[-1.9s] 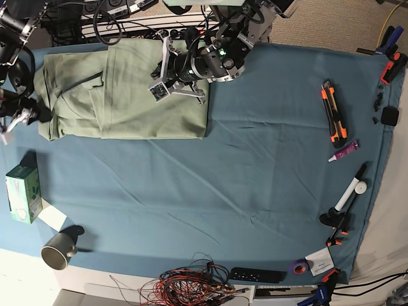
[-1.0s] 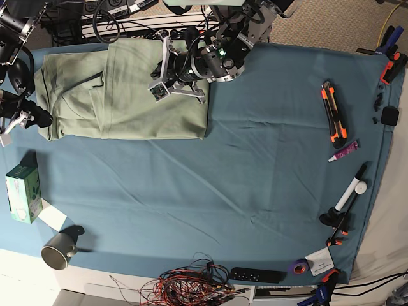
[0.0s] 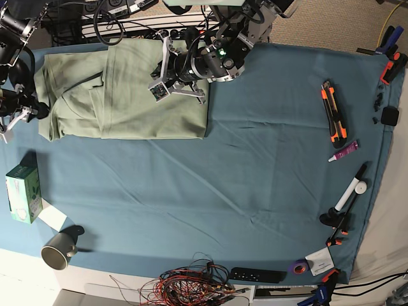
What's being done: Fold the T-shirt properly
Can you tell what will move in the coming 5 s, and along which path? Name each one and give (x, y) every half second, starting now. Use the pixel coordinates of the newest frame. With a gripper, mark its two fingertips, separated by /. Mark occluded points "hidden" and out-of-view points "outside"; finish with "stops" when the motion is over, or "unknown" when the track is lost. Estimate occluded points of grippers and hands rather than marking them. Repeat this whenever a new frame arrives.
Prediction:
green collared T-shirt: (127, 92) (128, 92) (130, 92) (134, 92) (140, 92) (148, 91) (154, 90) (159, 90) (162, 90) (164, 91) (166, 91)
robot's left gripper: (153, 78)/(152, 78) (153, 78)/(152, 78) (153, 78)/(152, 78) (153, 78)/(152, 78) (152, 78)/(152, 78) (150, 86)/(150, 86) (153, 79)/(153, 79) (190, 99)/(190, 99) (208, 102)/(208, 102) (254, 129)/(254, 129) (254, 130)/(254, 129)
robot's right gripper: (50, 106)/(43, 103) (62, 107)/(54, 105) (62, 108)/(61, 108) (71, 119)/(71, 118) (84, 109)/(83, 110) (119, 96)/(118, 96) (158, 96)/(156, 97) (189, 99)/(187, 100) (202, 103)/(200, 104) (207, 98)/(205, 98) (228, 90)/(218, 97)

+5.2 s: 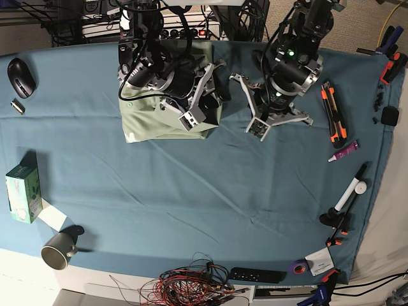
robot's left gripper: (255, 128)/(254, 127) (235, 89)/(235, 88) (204, 81)/(204, 80) (159, 79)/(159, 79) (154, 81)/(153, 80) (173, 62)/(173, 62) (179, 56)/(179, 56) (180, 71)/(173, 61) (206, 67)/(198, 57) (225, 72)/(215, 63) (217, 54)/(207, 46)
robot's right gripper: (227, 91)/(217, 98) (209, 129)/(203, 133) (141, 141)/(141, 141) (129, 129)/(128, 129) (136, 124)/(135, 124) (137, 128)/(136, 128) (113, 127)/(113, 127) (101, 159)/(97, 159) (139, 140)/(131, 140) (138, 132)/(137, 132) (138, 132)/(137, 132)

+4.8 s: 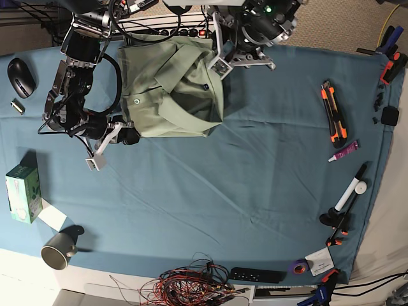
green collared T-shirt: (170, 88) (170, 88) (170, 88) (169, 88) (169, 88) (173, 88) (177, 89) (188, 96) (207, 117) (213, 125) (215, 127)
robot's left gripper: (222, 59)/(212, 50) (215, 57)/(202, 46) (218, 57)/(203, 46) (206, 56)/(191, 45) (199, 53)/(197, 51) (213, 64)/(211, 62) (216, 93)/(213, 90) (227, 121)/(225, 119) (236, 166)/(234, 164) (242, 167)/(240, 165) (253, 177)/(238, 163)
robot's right gripper: (138, 132)/(137, 132) (138, 132)/(137, 132) (138, 132)/(137, 132) (138, 132)/(137, 132) (138, 132)/(137, 132) (130, 129)/(129, 129) (137, 112)/(137, 112) (146, 81)/(145, 82) (178, 81)/(177, 81) (171, 85)/(170, 85) (169, 84)/(169, 85)

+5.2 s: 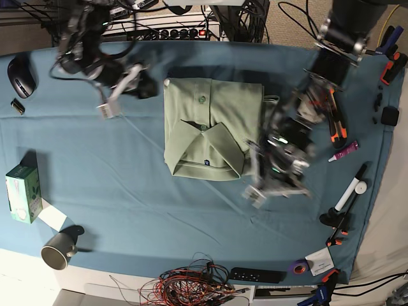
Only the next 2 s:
robot's left gripper: (269, 188)/(258, 179) (313, 150)/(305, 146) (312, 51)/(303, 45) outside (308, 6)/(301, 4)
robot's right gripper: (160, 86)/(152, 88) (96, 88)/(89, 89) (96, 41)/(90, 41) outside (137, 8)/(131, 7)

